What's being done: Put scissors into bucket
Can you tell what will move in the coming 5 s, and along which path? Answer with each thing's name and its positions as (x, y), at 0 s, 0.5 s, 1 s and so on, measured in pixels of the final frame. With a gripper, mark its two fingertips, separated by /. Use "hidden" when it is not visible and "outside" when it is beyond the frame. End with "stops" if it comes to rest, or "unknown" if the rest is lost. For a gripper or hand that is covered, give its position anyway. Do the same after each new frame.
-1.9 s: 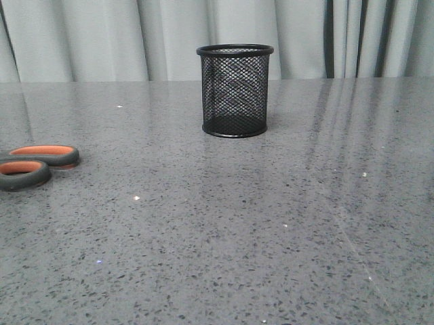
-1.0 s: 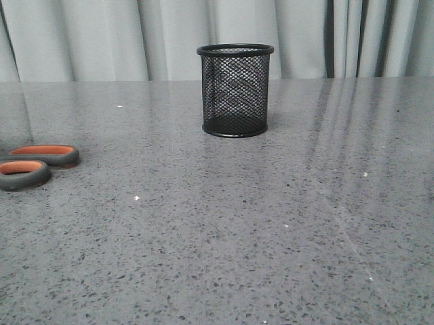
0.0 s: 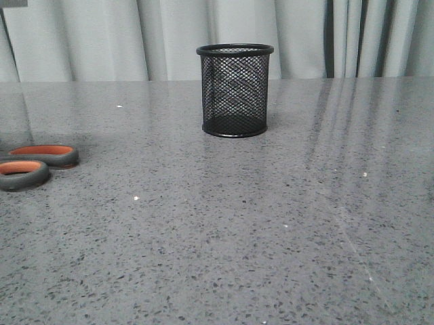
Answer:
robot's left gripper: outside outside outside outside outside outside outside (10, 31)/(2, 38) outside outside outside

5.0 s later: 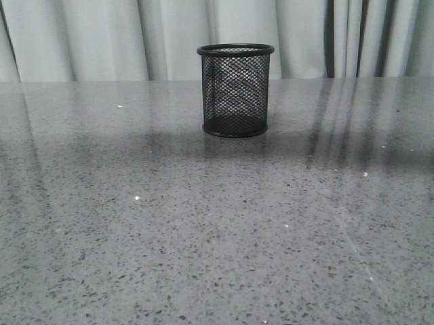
grey and orange scissors: hidden hidden hidden hidden hidden (260, 18) (262, 23) (267, 30) (260, 41) (258, 43) (258, 43)

